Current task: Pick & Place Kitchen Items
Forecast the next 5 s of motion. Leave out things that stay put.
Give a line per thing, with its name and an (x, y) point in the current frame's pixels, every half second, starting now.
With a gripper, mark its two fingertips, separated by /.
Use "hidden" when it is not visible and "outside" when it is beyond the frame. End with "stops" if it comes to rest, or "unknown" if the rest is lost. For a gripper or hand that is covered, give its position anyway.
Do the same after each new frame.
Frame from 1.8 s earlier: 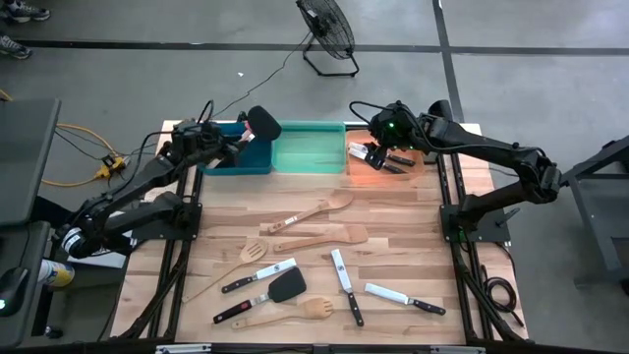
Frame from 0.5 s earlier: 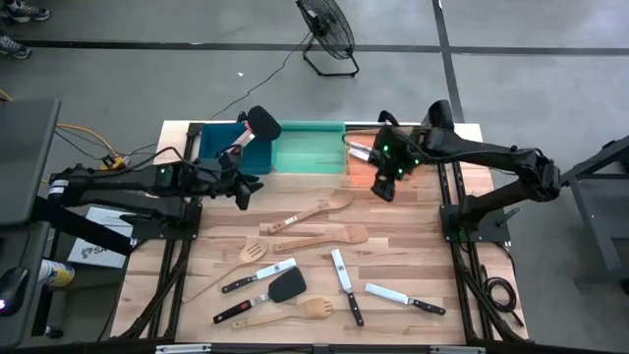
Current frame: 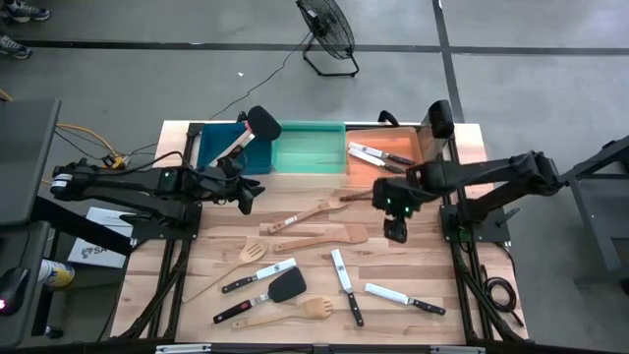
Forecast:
wide steel spreader with black handle: (405, 299) (405, 299) (405, 299) (405, 299) (405, 299) (405, 299) (404, 298) (399, 291) (395, 285) (385, 273) (374, 227)
robot's left gripper: (260, 181)/(264, 186) (261, 185)/(265, 190) (262, 192)/(265, 199) (260, 194)/(263, 201) stops
robot's right gripper: (385, 229)/(387, 215) (392, 251)/(399, 238) (419, 289)/(428, 278) (425, 315)/(430, 300) (417, 311)/(422, 297) (412, 310)/(416, 295) (414, 309)/(416, 298) (414, 306)/(415, 302) (405, 297)/(407, 293) (389, 280)/(391, 277) (372, 230)/(375, 227)

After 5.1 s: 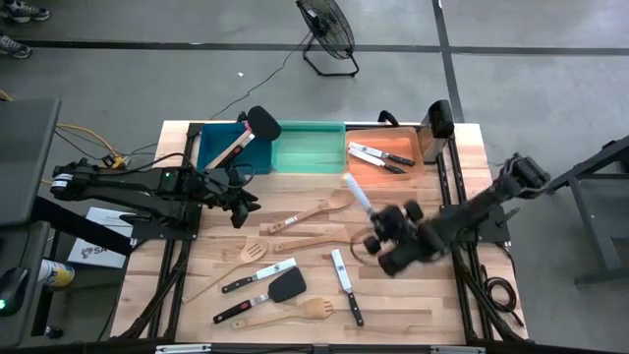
wide steel spreader with black handle: (372, 214) (382, 168) (389, 152) (389, 152) (385, 156) (383, 159) stops
robot's left gripper: (258, 198)/(261, 204) (258, 196)/(261, 202) (258, 193)/(262, 199) (257, 189)/(261, 195) (257, 188)/(261, 194) (257, 188)/(261, 193) (257, 188)/(261, 193) (255, 189)/(260, 194) (254, 189)/(258, 195) (249, 191)/(253, 198) (246, 192)/(250, 199)
robot's right gripper: (372, 216)/(375, 213) (382, 171)/(385, 167) (395, 154)/(396, 150) (395, 152)/(396, 149) (391, 157)/(392, 154) (388, 163)/(390, 159) (389, 164)/(393, 152) (384, 152)/(393, 144) (369, 167)/(376, 166) (358, 209)/(366, 208) (357, 245)/(365, 243)

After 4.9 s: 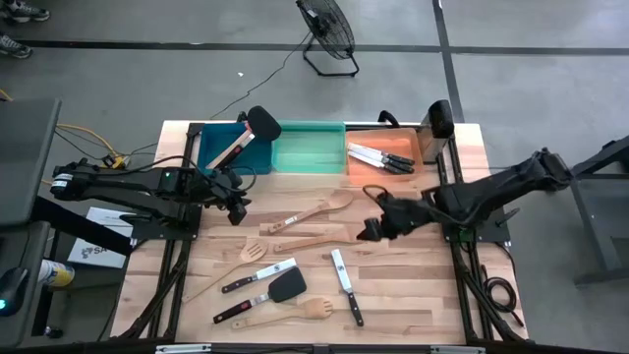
robot's left gripper: (247, 192)/(251, 199) (245, 194)/(249, 200) (244, 194)/(249, 201) (240, 195)/(244, 202) stops
robot's right gripper: (357, 237)/(366, 236) (349, 276)/(356, 273) (332, 307)/(340, 301) (316, 307)/(326, 299) (314, 304)/(324, 297) (334, 302)/(342, 298) (347, 298)/(356, 294) (344, 295)/(353, 292) (347, 297)/(356, 293) stops

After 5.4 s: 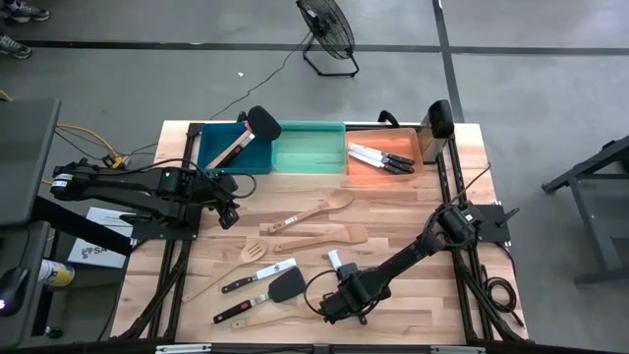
steel spreader with black handle: (348, 287) (349, 287) (342, 260) (343, 208) (355, 155) (368, 144) (378, 144) (383, 148) (383, 150) stops
robot's right gripper: (353, 300)/(359, 298) (352, 298)/(356, 297) (345, 266)/(349, 264) (347, 211)/(351, 208) (359, 164)/(361, 160) (373, 147)/(375, 144) (397, 150)/(398, 146) (395, 152)/(396, 149) (393, 154)/(395, 151) (393, 158)/(395, 155) (392, 161)/(394, 157)

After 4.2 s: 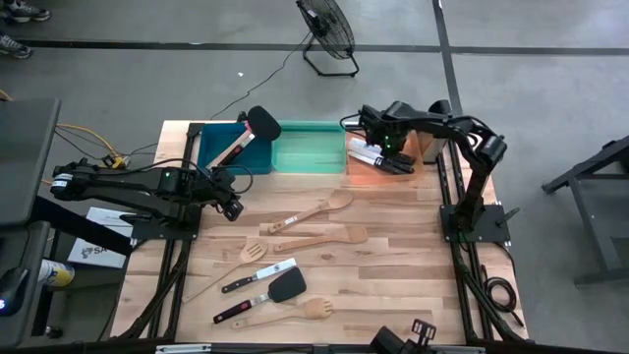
robot's left gripper: (235, 189)/(240, 195) (235, 189)/(240, 195) (235, 190)/(240, 196) (235, 192)/(240, 198) (241, 192)/(246, 199) (253, 210)/(257, 217) (229, 240)/(233, 247) (226, 249)/(229, 258) (229, 261)/(231, 269) stops
robot's right gripper: (394, 157)/(396, 153) (392, 158)/(394, 155) (391, 161)/(394, 157) (390, 165)/(396, 155) (381, 162)/(389, 155) (379, 164)/(387, 157) (377, 171)/(384, 162) (377, 179)/(383, 169) (368, 198)/(370, 186) (371, 222)/(371, 210) (371, 221)/(371, 208)

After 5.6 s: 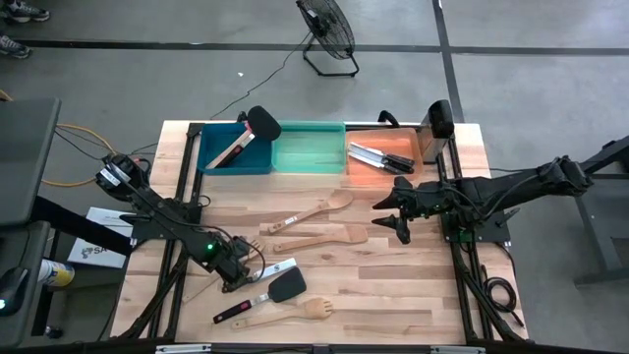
slotted wooden spoon: (229, 270) (229, 270) (229, 269) (236, 261) (243, 252) (255, 229) (277, 185) (298, 141) (309, 132) (309, 135) (312, 140)
robot's left gripper: (226, 260)/(231, 270) (226, 262)/(228, 266) (229, 265)/(231, 269) (230, 262)/(232, 266) (239, 258)/(241, 263) (262, 235)/(263, 239) (301, 187)/(302, 192) (309, 132)/(311, 136) (308, 128)/(310, 132) (306, 132)/(308, 135) (308, 137)/(310, 141)
robot's right gripper: (372, 221)/(372, 209) (371, 219)/(372, 207) (371, 218)/(373, 206) (371, 218)/(373, 206) (372, 220)/(373, 208) (373, 220)/(374, 208) (371, 208)/(375, 197) (372, 199)/(377, 188) (373, 190)/(380, 181) (375, 182)/(383, 174) (377, 174)/(385, 167)

